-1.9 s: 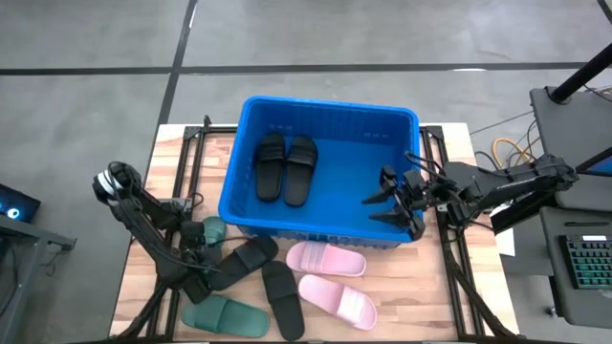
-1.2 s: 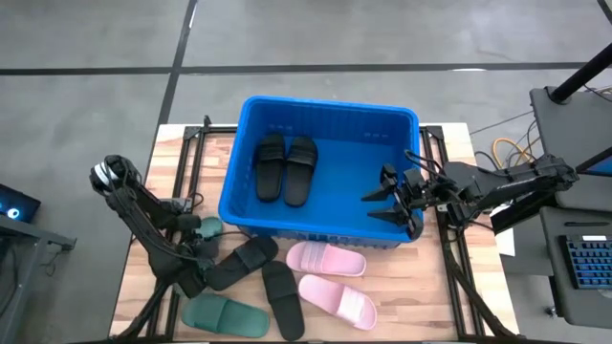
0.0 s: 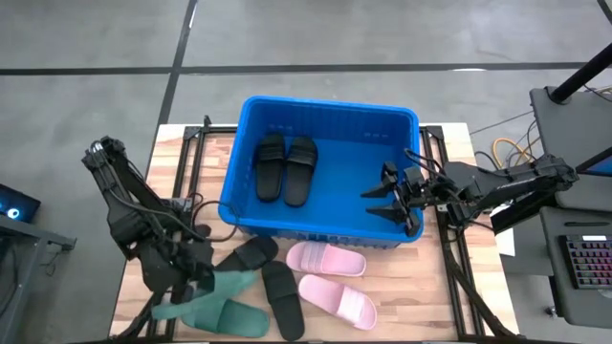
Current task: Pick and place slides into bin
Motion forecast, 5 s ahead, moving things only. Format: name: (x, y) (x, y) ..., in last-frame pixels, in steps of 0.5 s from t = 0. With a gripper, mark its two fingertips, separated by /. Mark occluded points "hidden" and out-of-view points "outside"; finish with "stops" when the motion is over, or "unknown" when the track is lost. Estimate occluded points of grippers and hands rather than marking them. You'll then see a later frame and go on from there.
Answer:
green slide sandal: (205, 291) (222, 290) (263, 212) (294, 185) (316, 158) (333, 148) (342, 151) (338, 164) (334, 168) stops
robot's left gripper: (217, 276)/(217, 276) (231, 272)/(231, 272) (258, 195)/(258, 195) (288, 166)/(288, 166) (311, 137)/(311, 137) (329, 131)/(329, 131) (341, 136)/(341, 136) (339, 148)/(339, 148) (335, 151)/(335, 151) (332, 153)/(332, 153) (336, 156)/(337, 162)
robot's right gripper: (365, 209)/(361, 196) (365, 209)/(361, 196) (365, 208)/(361, 195) (371, 180)/(370, 168) (381, 153)/(385, 142) (398, 138)/(402, 129) (412, 132)/(416, 123) stops

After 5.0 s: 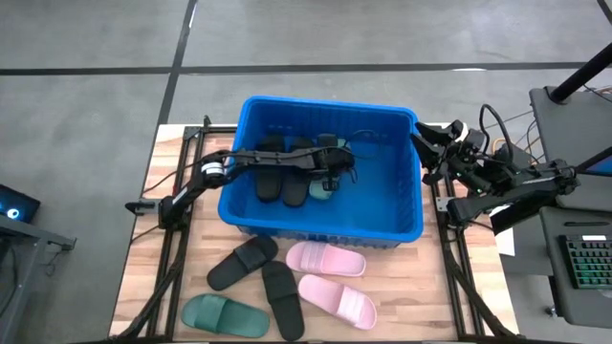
robot's left gripper: (336, 156)/(337, 162) (344, 157)/(345, 170) (345, 147)/(346, 160) (334, 133)/(336, 144) (295, 157)/(296, 166) (252, 210)/(252, 217) (237, 230)/(239, 238) (217, 256)/(223, 265) (224, 282)/(232, 289) (218, 296)/(226, 303) (218, 308)/(226, 315)
robot's right gripper: (410, 134)/(414, 124) (408, 136)/(412, 126) (408, 136)/(413, 126) (407, 136)/(412, 126) (404, 138)/(410, 128) (404, 138)/(409, 128) (397, 141)/(402, 132) (379, 150)/(384, 142) (372, 154)/(377, 146) stops

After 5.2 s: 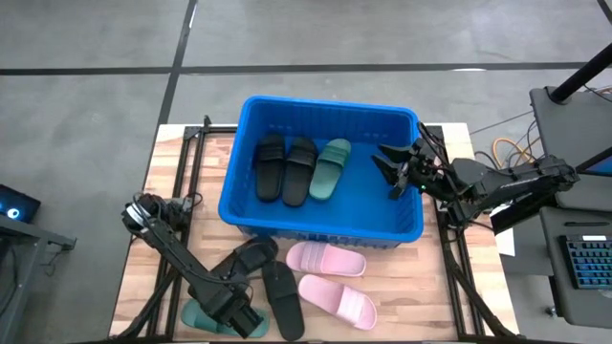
green slide sandal: (225, 315) (224, 315) (221, 315) (229, 311) (238, 305) (249, 300) (263, 281) (280, 235) (301, 194) (322, 163) (329, 165)
robot's left gripper: (217, 309)/(225, 316) (211, 308)/(218, 314) (215, 307)/(215, 307) (219, 292)/(219, 292) (219, 284)/(219, 284) (244, 281)/(244, 281) (258, 259)/(258, 259) (272, 208)/(272, 208) (301, 176)/(301, 176) (319, 144)/(319, 144) (332, 148)/(332, 148)
robot's right gripper: (371, 155)/(376, 146) (371, 155)/(377, 146) (371, 157)/(376, 148) (371, 157)/(376, 148) (371, 158)/(375, 149) (371, 158)/(375, 149) (371, 158)/(375, 149) (372, 155)/(375, 148) (372, 154)/(375, 147) (377, 146)/(382, 137) (387, 139)/(393, 130)

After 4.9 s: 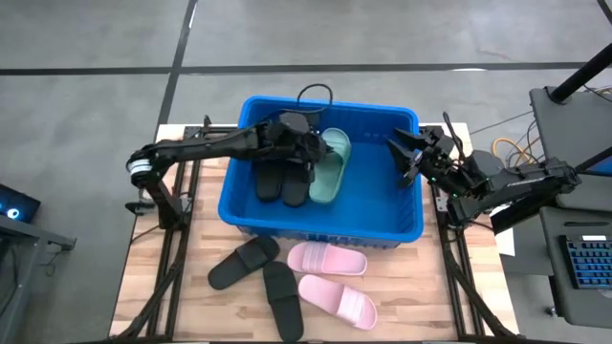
robot's left gripper: (330, 149)/(330, 149) (334, 148)/(334, 148) (334, 146)/(334, 146) (332, 148)/(332, 148) (331, 145)/(330, 150) (330, 136)/(327, 150) (323, 128)/(325, 143) (308, 143)/(304, 156) (289, 158)/(284, 167) (287, 163)/(286, 163) (253, 172)/(253, 172)
robot's right gripper: (386, 139)/(393, 130) (386, 141)/(392, 132) (385, 141)/(392, 132) (388, 137)/(395, 129) (388, 137)/(395, 129) (388, 137)/(395, 129) (387, 137)/(395, 129) (387, 138)/(395, 129) (387, 138)/(395, 129) (388, 137)/(395, 129) (380, 153)/(381, 146)

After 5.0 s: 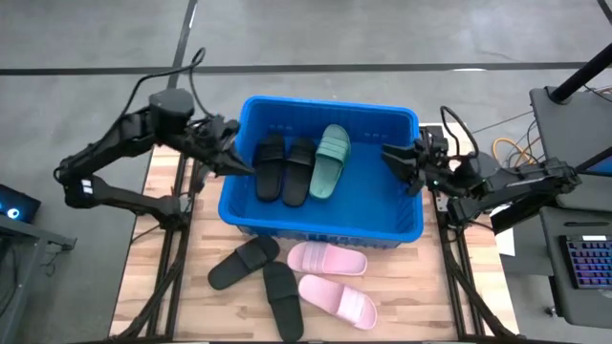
robot's left gripper: (253, 172)/(253, 172) (236, 204)/(236, 204) (236, 219)/(236, 219) (236, 221)/(236, 221) (232, 218)/(232, 218) (227, 216)/(227, 216) (229, 215)/(229, 215) (233, 217)/(233, 217) stops
robot's right gripper: (380, 153)/(381, 146) (357, 174)/(357, 169) (351, 190)/(350, 183) (340, 245)/(347, 244) (318, 273)/(325, 264) (327, 274)/(322, 260) (344, 268)/(336, 260) (330, 269)/(323, 260) (320, 266)/(313, 258) (318, 261)/(311, 253) (315, 260)/(311, 255)

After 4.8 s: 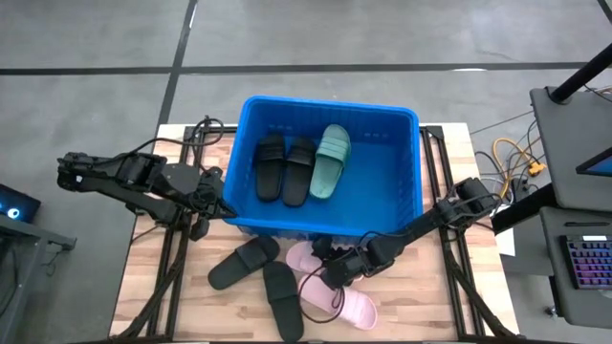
pink slide sandal: (325, 261) (326, 266) (326, 271) (318, 275) (316, 254) (330, 197) (346, 152) (373, 152) (374, 159) (372, 165) (367, 166)
robot's left gripper: (236, 217)/(236, 217) (236, 217)/(236, 217) (236, 217)/(236, 217) (235, 216)/(235, 216) (234, 216)/(234, 216) (234, 215)/(234, 215) (234, 215)/(234, 215) (233, 212)/(233, 212) (238, 206)/(238, 206) (241, 195)/(241, 195) (241, 195)/(241, 195)
robot's right gripper: (316, 261)/(310, 254) (314, 257)/(313, 257) (311, 266)/(311, 266) (310, 271)/(309, 270) (304, 229)/(304, 229) (330, 154)/(330, 153) (348, 132)/(348, 131) (376, 132)/(376, 132) (380, 148)/(380, 147) (373, 150)/(373, 150) (368, 153)/(368, 153)

